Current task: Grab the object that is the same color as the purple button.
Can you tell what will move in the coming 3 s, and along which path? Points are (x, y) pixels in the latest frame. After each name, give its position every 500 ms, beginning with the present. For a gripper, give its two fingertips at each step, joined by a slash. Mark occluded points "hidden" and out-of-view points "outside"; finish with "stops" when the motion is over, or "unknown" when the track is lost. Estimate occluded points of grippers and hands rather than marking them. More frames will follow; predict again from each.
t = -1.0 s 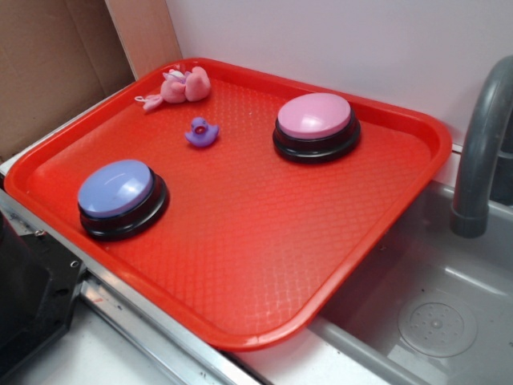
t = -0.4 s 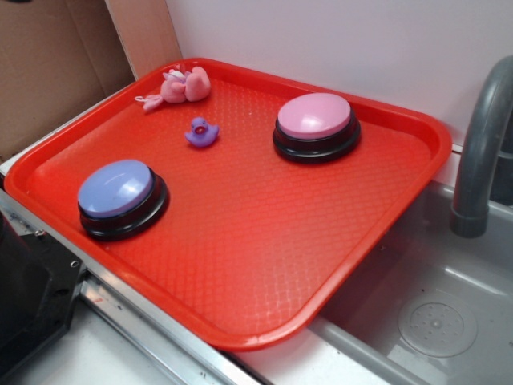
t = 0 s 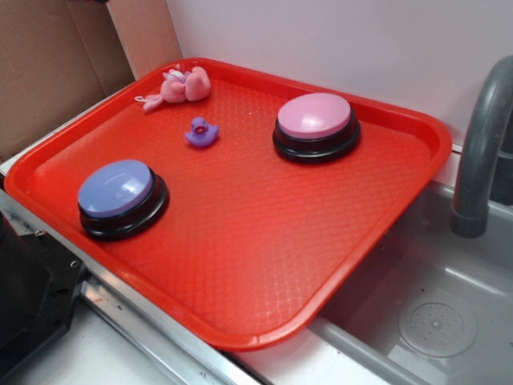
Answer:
purple rubber duck: (201, 132) (201, 132) (201, 132) (201, 132) (201, 131) (206, 130) (155, 114)
robot's right gripper: outside/(90, 4) (71, 36)/(138, 36) (112, 83)/(173, 85) (155, 115)/(212, 118) (171, 132)/(225, 136) (194, 138)/(230, 139) (152, 112)/(188, 116)

